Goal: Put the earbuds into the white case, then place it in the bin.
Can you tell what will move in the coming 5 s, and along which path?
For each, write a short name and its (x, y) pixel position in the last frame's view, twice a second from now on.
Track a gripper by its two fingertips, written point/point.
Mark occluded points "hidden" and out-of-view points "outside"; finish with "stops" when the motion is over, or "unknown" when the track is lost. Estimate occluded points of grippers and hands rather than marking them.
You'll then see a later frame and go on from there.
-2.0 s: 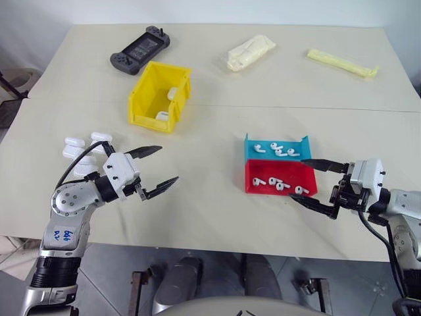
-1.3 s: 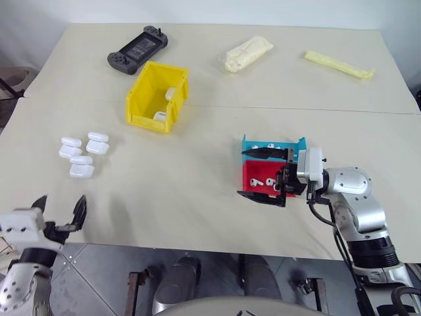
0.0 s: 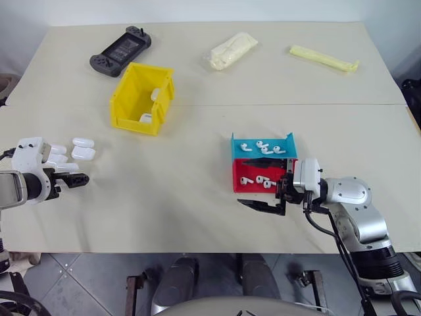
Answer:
white earbud case: (68, 174) (72, 172) (83, 168) (182, 165) (238, 170) (237, 177) (235, 182) (235, 182) (237, 182) (236, 180) (233, 172)
white earbud: hidden hidden hidden (293, 189) (290, 187) (295, 189) (295, 190) (296, 189) (297, 189) (293, 185) (276, 163)
white earbud: (279, 151) (280, 151) (281, 151) (284, 152) (281, 151) (285, 152) (287, 152) (287, 152) (287, 151) (287, 150) hidden
left gripper: (80, 178)/(89, 178) (80, 175)/(92, 177) (80, 171)/(103, 174) (179, 158)/(195, 180) (236, 157)/(249, 189) (236, 165)/(248, 195) (234, 170)/(246, 199) (235, 170)/(246, 199) (236, 170)/(248, 199) (235, 167)/(247, 198) (232, 161)/(244, 191)
right gripper: (242, 163)/(237, 200) (242, 163)/(236, 200) (243, 161)/(236, 198) (284, 162)/(271, 197) (313, 160)/(297, 193) (291, 164)/(286, 198) (293, 174)/(290, 196) (296, 182)/(294, 197) (297, 185)/(296, 194) (293, 181)/(291, 189) (276, 158)/(272, 167)

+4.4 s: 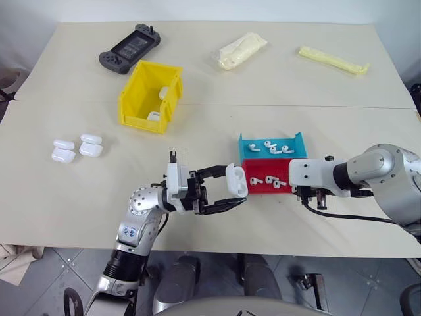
white earbud case: (236, 181) (233, 174) (231, 166) (229, 162) (228, 163) (228, 164) (216, 160) (219, 163) (225, 166) stops
white earbud: (297, 189) (279, 168) (262, 146) (244, 141) (238, 149) (232, 157) (219, 154) (221, 157) (227, 159) stops
white earbud: (287, 150) hidden hidden hidden hidden (280, 148) stops
left gripper: (236, 169)/(247, 199) (233, 162)/(244, 192) (230, 156)/(241, 186) (228, 153)/(239, 182) (228, 154)/(239, 183) (227, 155)/(239, 184) (215, 152)/(227, 178) (218, 154)/(230, 181) (223, 156)/(236, 183) stops
right gripper: (297, 186)/(295, 193) (279, 163)/(276, 171) (262, 140)/(257, 149) (244, 133)/(237, 145) (239, 136)/(231, 154) (234, 138)/(225, 162) (297, 149)/(280, 180) (317, 145)/(305, 177) (287, 125)/(282, 153) (279, 131)/(280, 151) (279, 137)/(280, 149)

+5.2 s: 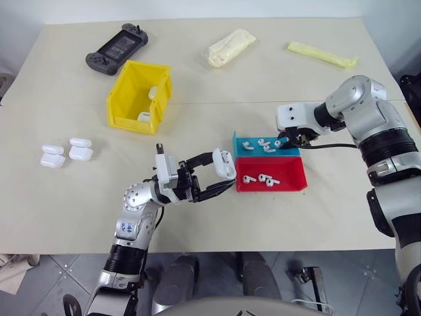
white earbud case: (224, 165) (223, 164) (223, 163) (236, 155) (240, 156) (243, 154) (239, 153) (236, 153) (229, 159) (223, 168) (225, 170)
white earbud: (226, 157) (225, 156) (224, 155) (237, 148) (243, 149) (245, 147) (242, 146) (238, 145) (232, 152) (225, 163) hidden
white earbud: (280, 144) (279, 140) (279, 136) (292, 139) (262, 139) (250, 146) (246, 153) (241, 156) (233, 164) (226, 173) hidden
left gripper: (222, 155)/(236, 180) (222, 154)/(235, 179) (221, 153)/(235, 178) (234, 145)/(247, 172) (238, 146)/(251, 173) (241, 145)/(254, 172) (238, 144)/(250, 171) (234, 143)/(247, 170) (228, 149)/(238, 175) (223, 158)/(229, 182) (225, 159)/(230, 184)
right gripper: (278, 138)/(280, 148) (278, 134)/(278, 144) (277, 131)/(277, 140) (293, 134)/(288, 145) (264, 135)/(257, 143) (252, 143)/(246, 151) (248, 149)/(242, 158) (256, 151)/(248, 165) (252, 155)/(247, 166) (236, 160)/(235, 164) (238, 167)/(237, 171)

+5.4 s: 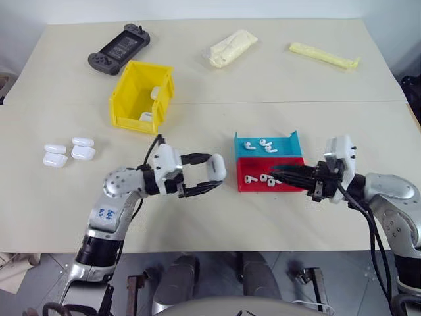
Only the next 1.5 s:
white earbud case: (216, 168) (139, 132) (138, 119) (137, 107)
left gripper: (215, 157)/(222, 182) (130, 130)/(153, 138) (124, 116)/(149, 128) (117, 102)/(146, 117)
right gripper: (271, 167)/(268, 174) (276, 149)/(259, 180) (272, 144)/(255, 176) (268, 138)/(251, 173)

